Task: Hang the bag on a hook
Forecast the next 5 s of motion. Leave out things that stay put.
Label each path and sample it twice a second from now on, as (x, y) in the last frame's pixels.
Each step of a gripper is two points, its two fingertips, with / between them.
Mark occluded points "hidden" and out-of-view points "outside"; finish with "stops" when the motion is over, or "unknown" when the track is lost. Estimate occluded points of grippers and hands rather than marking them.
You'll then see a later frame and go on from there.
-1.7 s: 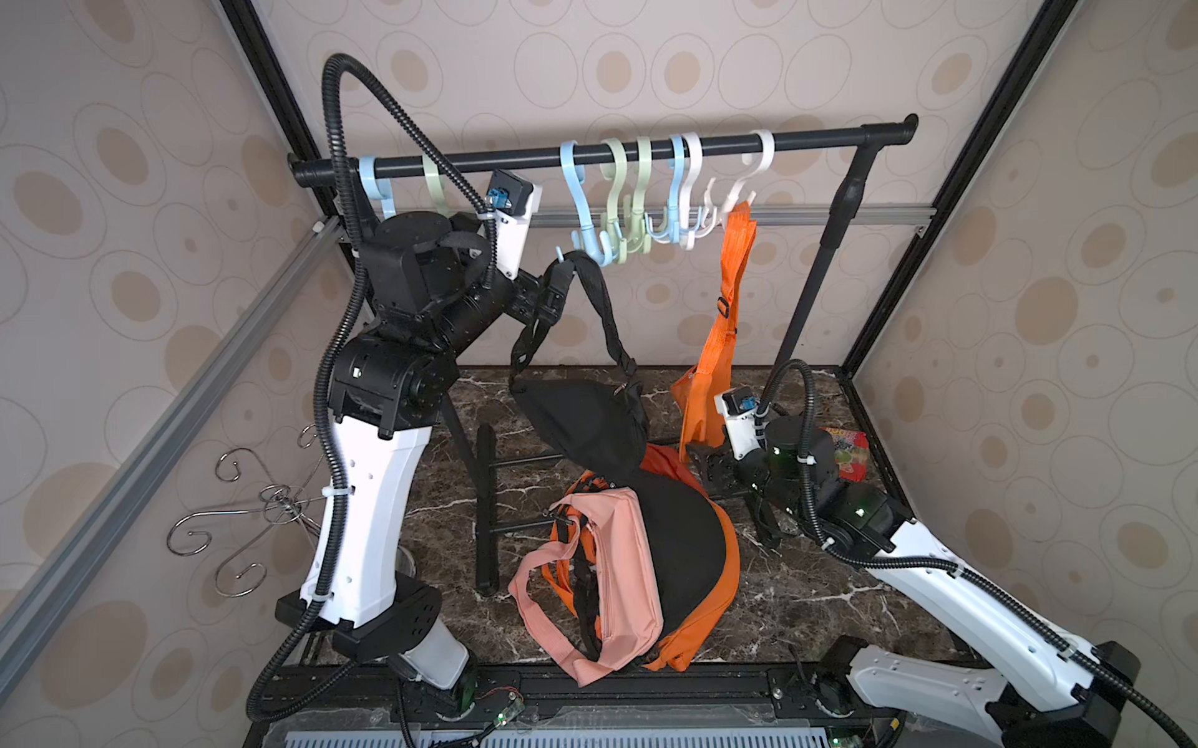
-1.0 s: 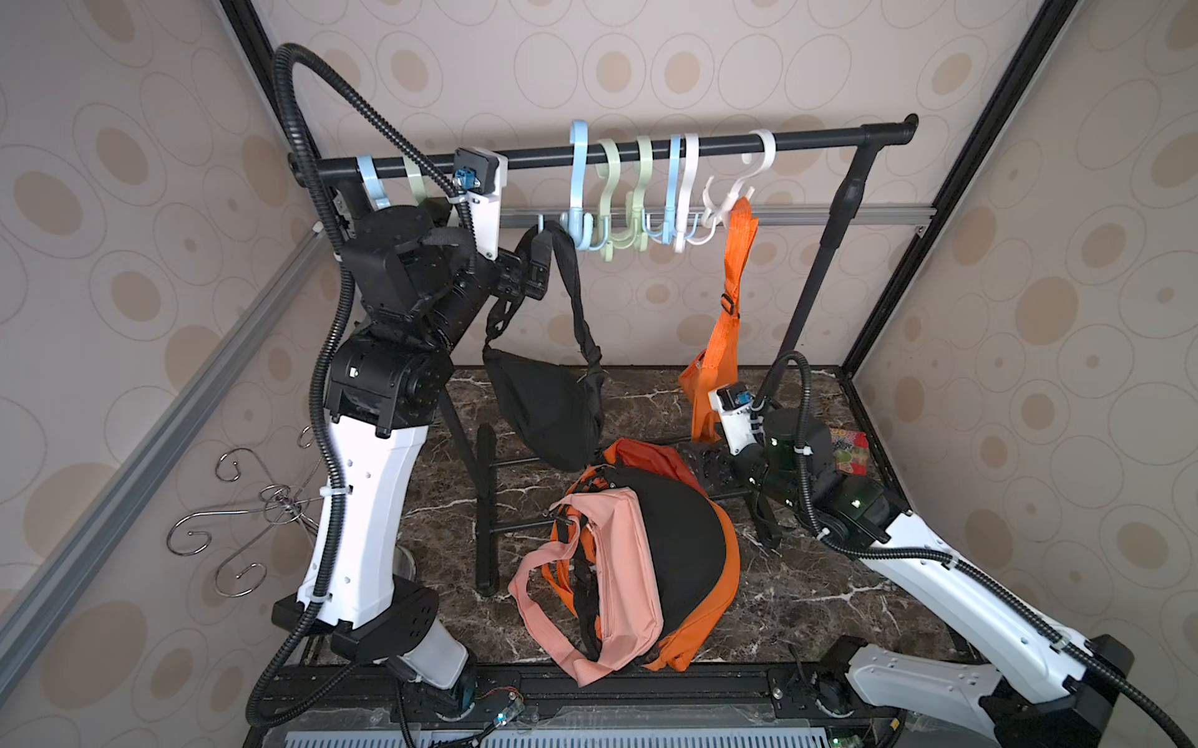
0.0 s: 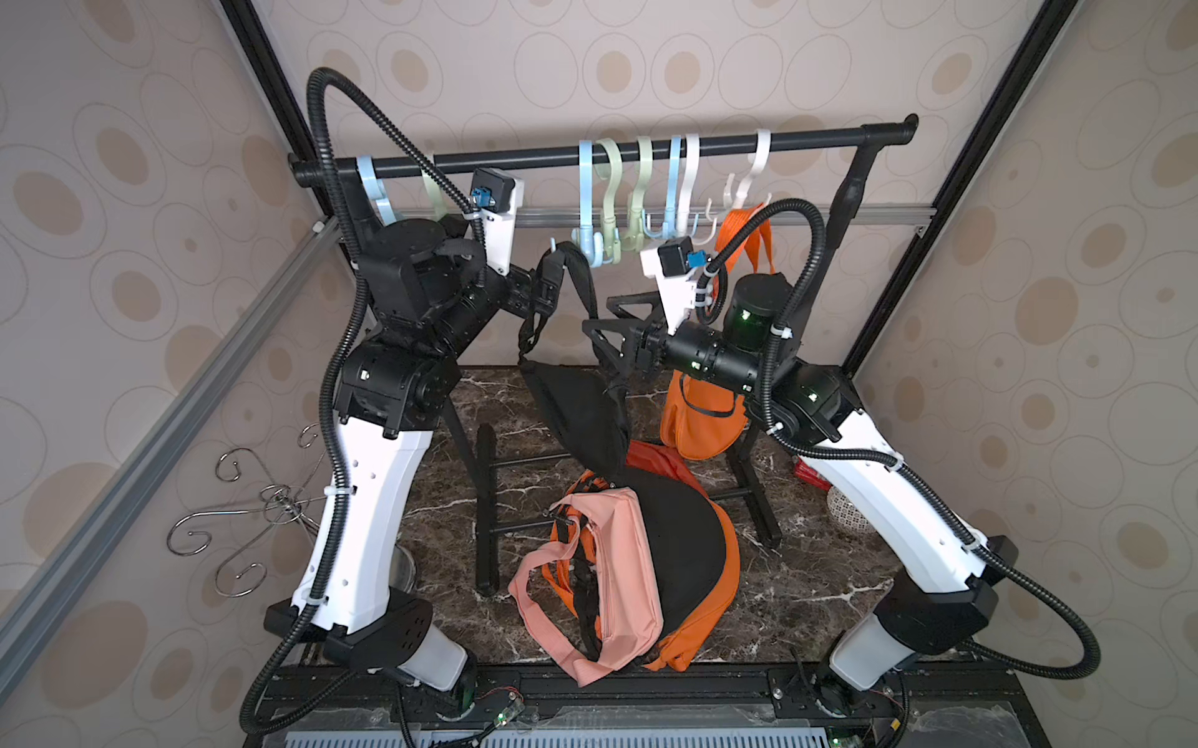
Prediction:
black sling bag: (577, 389) (570, 405) (578, 398) (560, 393) (566, 396) (560, 384) (571, 401) (560, 385) (568, 385) (559, 389) (538, 392)
light blue plastic hook: (586, 208) (577, 211) (575, 209) (571, 209) (566, 209) (567, 208) (561, 203) (560, 202) (566, 199) (581, 196) (600, 198)
left gripper: (560, 249)/(449, 215) (555, 255)/(445, 221) (556, 258)/(447, 224) (552, 260)/(442, 228) (549, 247)/(439, 222) (556, 245)/(462, 206) (558, 246)/(474, 196) (558, 245)/(477, 193) (554, 236)/(469, 187) (544, 228)/(453, 181) (539, 228)/(442, 180)
right gripper: (584, 327)/(608, 301) (570, 282)/(601, 265) (577, 252)/(597, 234) (575, 256)/(595, 241) (572, 256)/(591, 243) (568, 253)/(584, 242) (564, 249)/(579, 237) (565, 249)/(580, 236) (569, 249)/(586, 235) (578, 249)/(598, 233) (593, 250)/(615, 233)

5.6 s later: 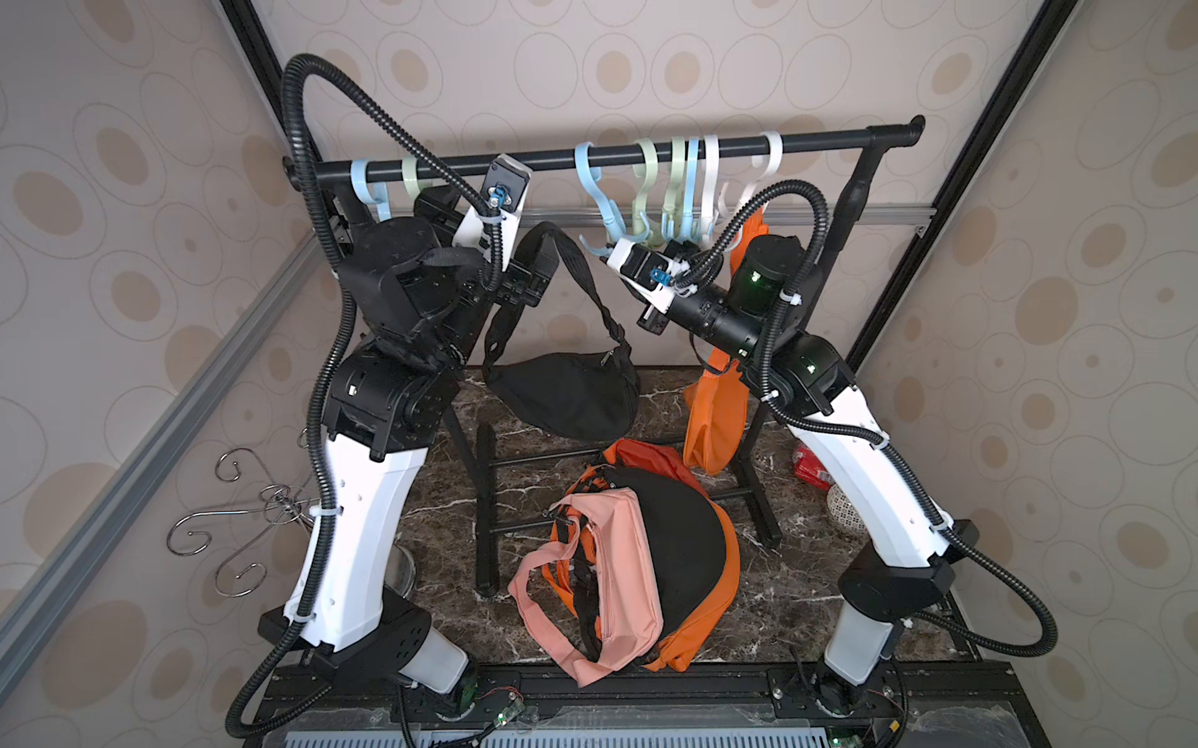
black sling bag: (563, 368) (562, 398) (605, 353) (586, 377) (577, 384) (573, 380) (570, 376) (566, 376) (561, 378) (567, 375) (584, 366)
left gripper: (550, 230)/(455, 183) (575, 232)/(492, 180) (586, 232)/(509, 183) (582, 231)/(502, 183) (577, 232)/(490, 186) (570, 234)/(473, 190) (564, 236)/(456, 195) (561, 235)/(449, 195) stops

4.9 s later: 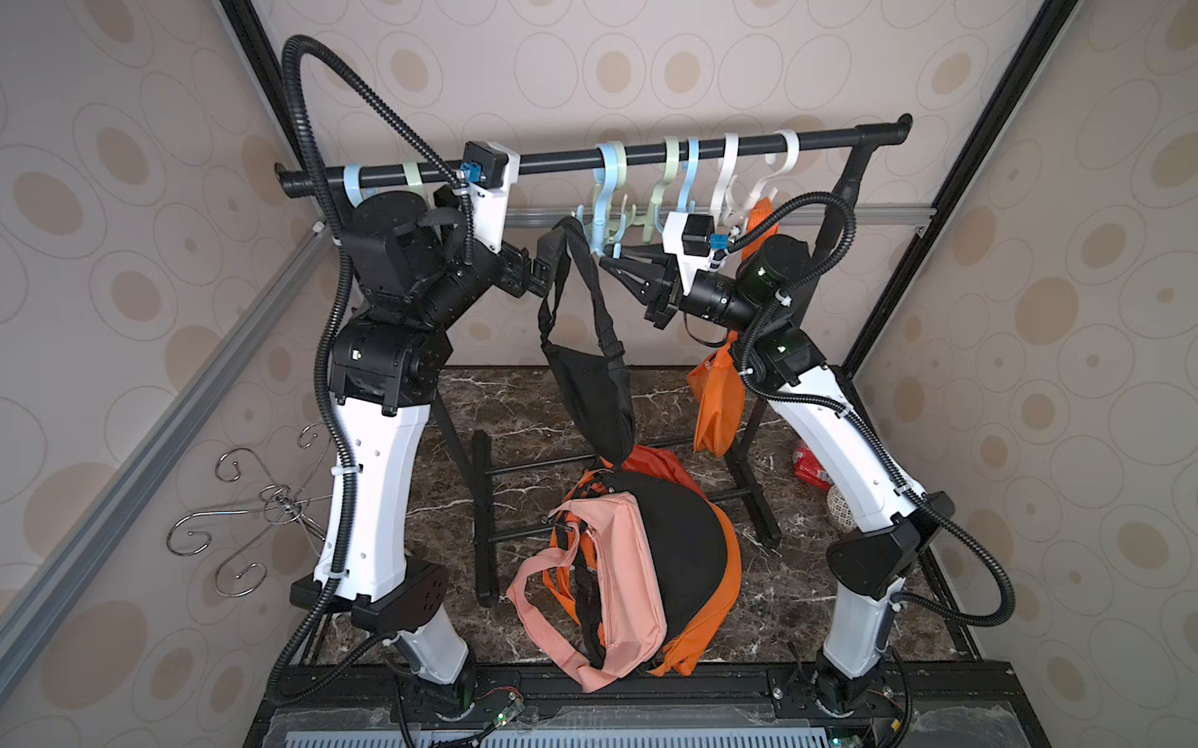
black sling bag: (590, 363) (563, 380) (610, 372) (588, 378) (605, 398) (579, 397) (584, 398) (583, 402) (582, 404) (601, 400) (609, 403)
light blue plastic hook: (603, 204) (605, 206) (620, 191) (608, 217) (599, 228) (588, 231) (586, 231) (582, 234) (583, 235) (598, 230) (604, 228)
black clothes rack: (606, 333) (606, 333) (606, 333) (601, 337) (588, 348) (581, 353) stops
pink waist bag: (606, 587) (606, 587) (606, 587) (608, 591) (610, 600) (613, 608) stops
left gripper: (556, 228)/(447, 189) (560, 232)/(453, 189) (563, 241)/(451, 202) (550, 258)/(429, 243) (541, 280)/(402, 266) (558, 270)/(427, 250) (582, 273)/(463, 242) (577, 280)/(475, 243) (567, 284)/(480, 242) (584, 284)/(508, 234) (583, 281)/(520, 232)
right gripper: (599, 262)/(610, 249) (601, 262)/(612, 249) (612, 245)/(623, 232) (603, 284)/(629, 264) (599, 325)/(625, 271) (604, 331)/(631, 280) (618, 337)/(647, 291) (628, 350)/(660, 306) (630, 361)/(662, 318) stops

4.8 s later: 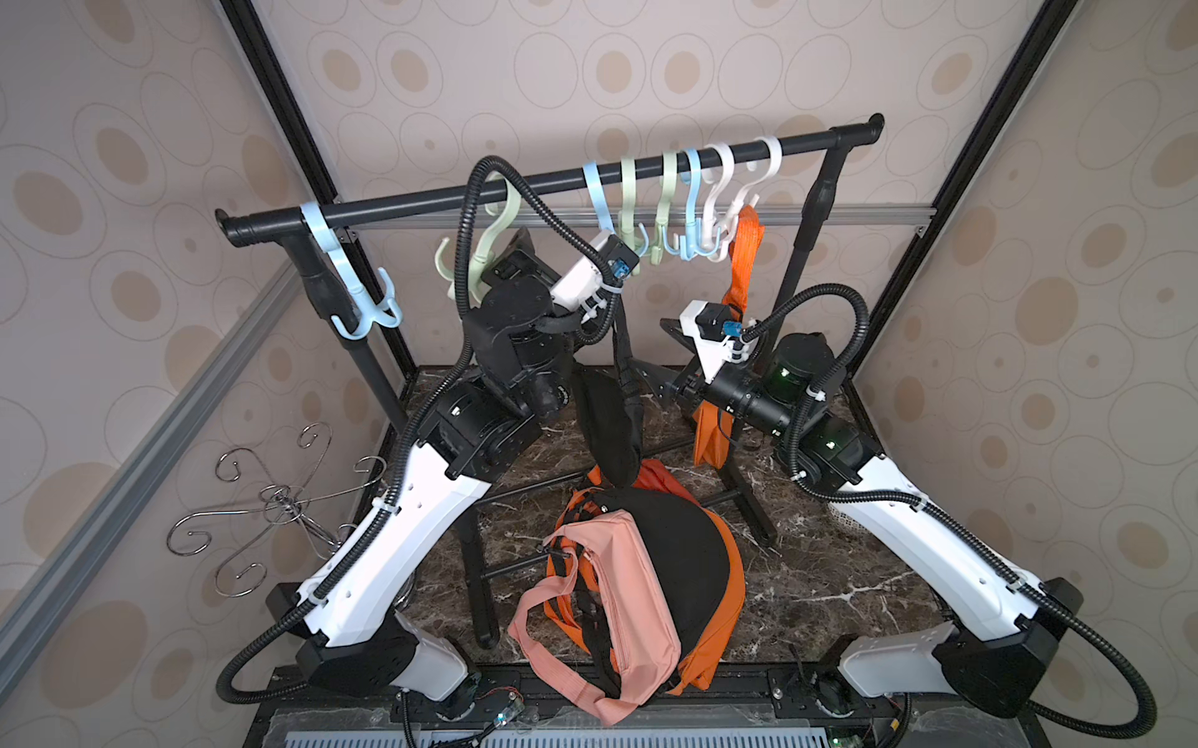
left gripper: (592, 280)/(526, 228) (571, 283)/(510, 237) (551, 285)/(494, 247) (534, 284)/(483, 253) (524, 278)/(478, 253) (526, 272)/(482, 248) (539, 270)/(495, 241) (551, 268)/(508, 233) (571, 267)/(527, 223) (582, 278)/(539, 233) (599, 318)/(553, 269)
right gripper: (629, 363)/(661, 322) (625, 372)/(648, 330) (620, 381)/(635, 339) (616, 389)/(626, 346) (614, 393)/(624, 350) (614, 393)/(626, 352) stops

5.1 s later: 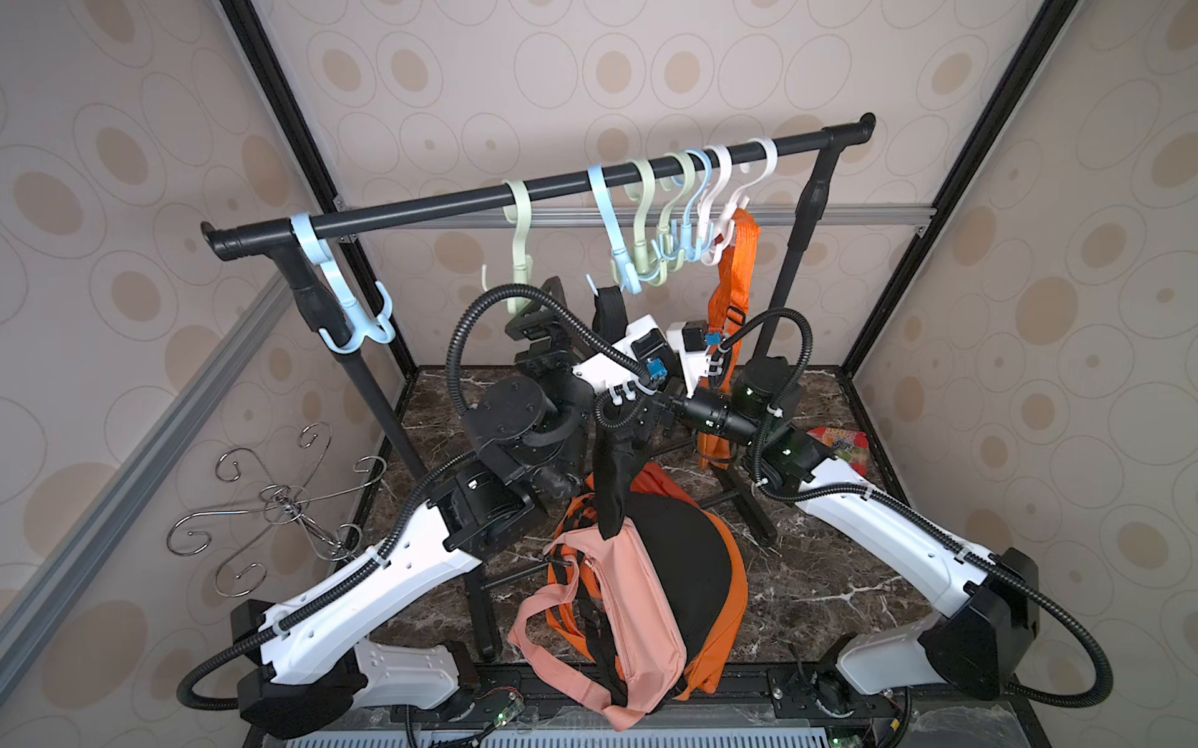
black sling bag: (620, 423) (602, 410) (593, 370) (596, 374) (598, 377) (601, 399) (606, 408) (604, 393) (634, 410) (641, 409) (639, 397)
light blue plastic hook: (616, 236) (610, 233) (605, 232) (605, 233) (605, 234) (607, 235) (609, 233) (621, 235) (649, 245) (662, 247) (665, 244)
black clothes rack: (573, 365) (573, 365) (573, 365) (573, 365) (573, 365) (573, 365) (574, 364) (590, 363) (619, 367) (633, 369) (638, 367)
left gripper: (603, 327)/(556, 277) (576, 400)/(525, 362) (558, 496)/(509, 460) (557, 501)/(490, 470) (556, 507)/(470, 480) (521, 496)/(434, 475) (504, 478)/(418, 470) (510, 474)/(424, 465) (548, 458)/(462, 444) (563, 443)/(473, 428) (541, 438)/(449, 426)
right gripper: (620, 398)/(633, 357) (630, 397)/(651, 357) (685, 395)/(726, 359) (706, 384)/(739, 350) (726, 374)/(752, 340) (746, 347)/(757, 324) (755, 336)/(746, 312) (774, 340)/(756, 313) (808, 360)/(785, 335) (817, 371)/(810, 344) (812, 372)/(822, 342)

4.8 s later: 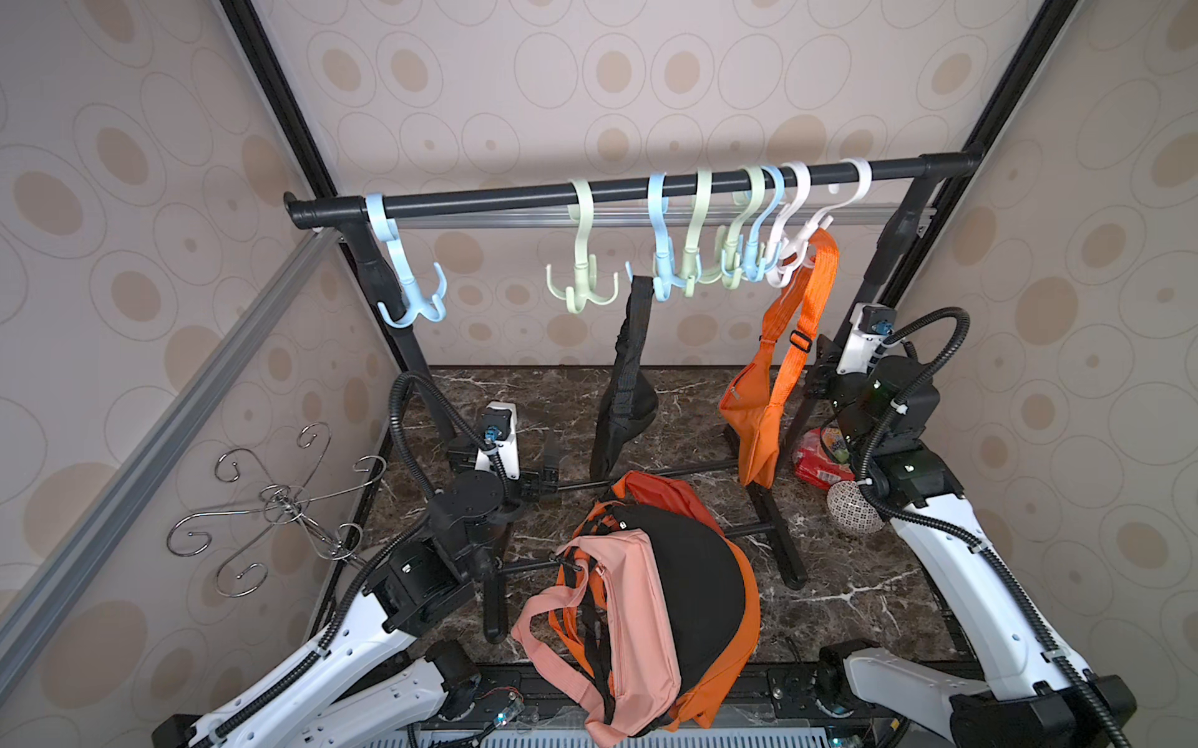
black sling bag: (627, 391) (657, 406) (646, 408) (637, 390) (637, 373) (638, 357) (605, 380) (612, 376) stops
light blue plastic hook: (661, 243) (670, 245) (670, 242) (663, 231) (653, 218) (644, 205) (633, 206) stops
black clothes rack: (635, 368) (644, 365) (644, 361) (641, 349) (635, 333) (630, 317) stops
pink waist bag: (618, 634) (618, 634) (618, 633) (618, 624) (619, 610) (619, 596) (620, 593) (620, 593) (616, 593) (612, 581) (599, 563)
left gripper: (554, 441)/(461, 426) (522, 432)/(431, 426) (504, 423)/(448, 413) (497, 413)/(449, 403) (504, 404)/(449, 396) (511, 395)/(449, 389) (537, 462)/(472, 449) (537, 471)/(472, 449) (502, 449)/(461, 434) (504, 437)/(450, 427) (520, 430)/(455, 411)
right gripper: (811, 372)/(820, 342) (814, 372)/(826, 342) (813, 371)/(824, 341) (798, 375)/(812, 348) (775, 384)/(794, 361) (752, 393)/(775, 373) (719, 436)/(749, 428) (646, 542)/(681, 527) (623, 705)/(644, 690) (603, 670)/(620, 661) (603, 608)/(616, 602)

